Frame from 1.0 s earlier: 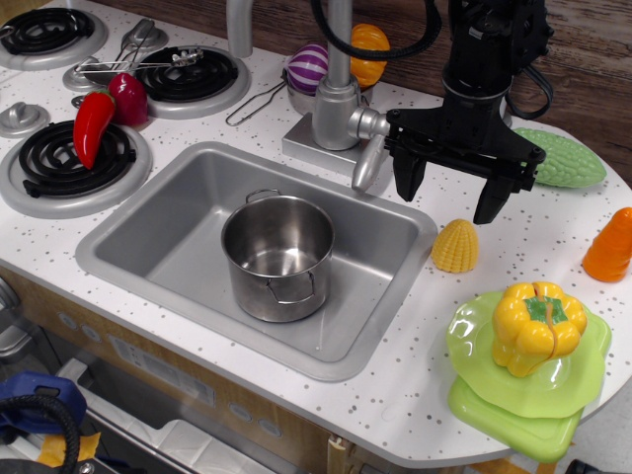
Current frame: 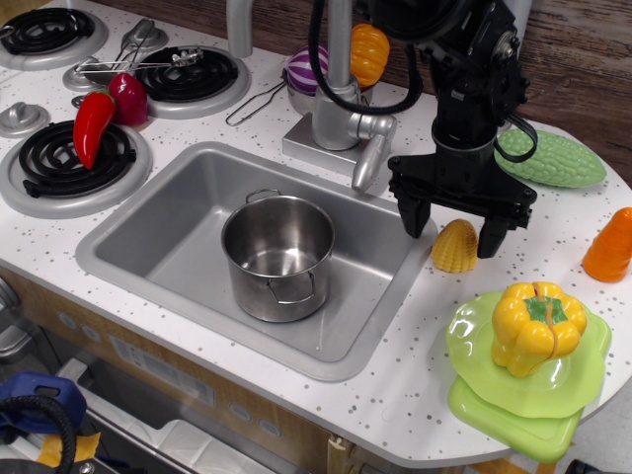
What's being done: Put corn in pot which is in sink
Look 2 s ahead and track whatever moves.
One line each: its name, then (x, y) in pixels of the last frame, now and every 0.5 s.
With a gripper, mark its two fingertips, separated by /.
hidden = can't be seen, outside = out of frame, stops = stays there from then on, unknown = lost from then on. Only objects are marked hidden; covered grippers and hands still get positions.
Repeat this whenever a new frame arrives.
yellow toy corn: (455, 247) (454, 243) (412, 216) (316, 198) (247, 213)
black robot gripper: (415, 237)/(484, 258) (425, 244)/(479, 259) (386, 215)/(433, 236) (294, 199)/(336, 219) (226, 210)/(266, 235)

